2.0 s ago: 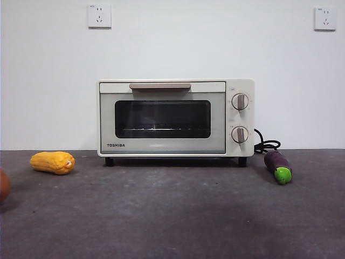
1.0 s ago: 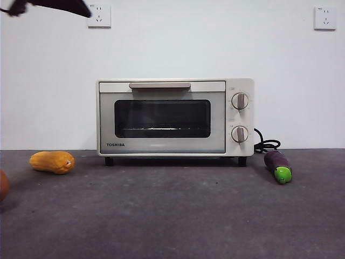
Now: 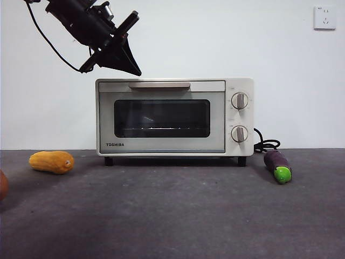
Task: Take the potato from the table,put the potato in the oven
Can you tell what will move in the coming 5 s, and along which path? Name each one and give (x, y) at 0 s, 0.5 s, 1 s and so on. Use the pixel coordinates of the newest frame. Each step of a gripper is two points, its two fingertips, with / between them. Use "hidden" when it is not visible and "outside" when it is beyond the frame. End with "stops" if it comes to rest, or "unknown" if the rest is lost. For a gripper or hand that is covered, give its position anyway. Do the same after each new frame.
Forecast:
toaster oven door: (162, 118) (162, 118) (162, 118) (160, 122) (160, 126) (158, 137) (158, 145) (157, 158) stops
left gripper: (139, 76)/(141, 74) (144, 76)/(146, 74) (145, 83)/(147, 81) (143, 101)/(146, 99) (146, 111)/(149, 110) (150, 144)/(153, 143) (154, 139)/(158, 138) (165, 109)/(169, 107) outside outside outside

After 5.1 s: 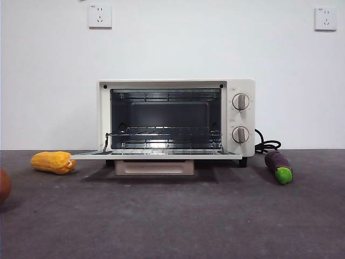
brown potato: (2, 185) (2, 185) (2, 185) (2, 185) (2, 159) (25, 13) (92, 9) (169, 56) (179, 84) (176, 98) (167, 112)
right gripper: outside (0, 93)/(26, 105) (0, 151)/(2, 153) (0, 184)/(0, 181) (0, 168)/(5, 172) (0, 24)/(32, 35) outside (167, 74)/(210, 73) (162, 92)/(201, 95) (160, 105)/(192, 109) (152, 118)/(178, 120)

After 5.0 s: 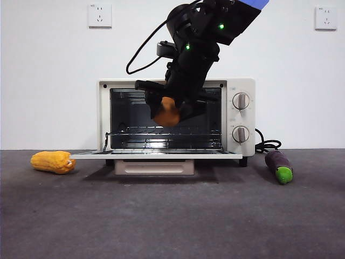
brown potato: (167, 112) (173, 115) (173, 120) (173, 120) (173, 120) (173, 120) (173, 120) (173, 120) (173, 120) (173, 119) (173, 116)
toaster oven door: (157, 158) (157, 158) (157, 158) (157, 158) (157, 158) (157, 158) (157, 158) (157, 158) (157, 158) (158, 157) (159, 145)
left gripper: outside outside outside outside (57, 58)/(61, 57) (59, 110)/(63, 108) (58, 168)/(62, 167) (66, 184)/(69, 182) (74, 181)/(77, 179) (77, 177)/(80, 175) (76, 153)/(79, 151)
right gripper: (152, 119)/(178, 121) (159, 120)/(185, 123) (154, 124)/(193, 128) (170, 64)/(204, 69) outside outside outside outside outside outside outside

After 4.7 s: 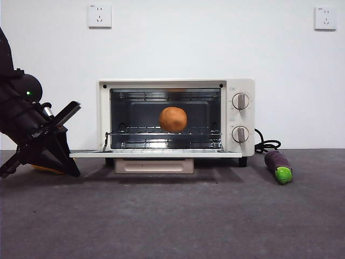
brown potato: (173, 119) (174, 115) (174, 112) (174, 113) (174, 115) stops
toaster oven door: (158, 157) (159, 140) (160, 125) (161, 120) (162, 118) stops
left gripper: (77, 176)/(80, 174) (76, 143)/(79, 141) (93, 112)/(95, 110) (98, 96)/(100, 95) (104, 77)/(106, 75) (109, 55)/(110, 54) outside outside outside outside outside

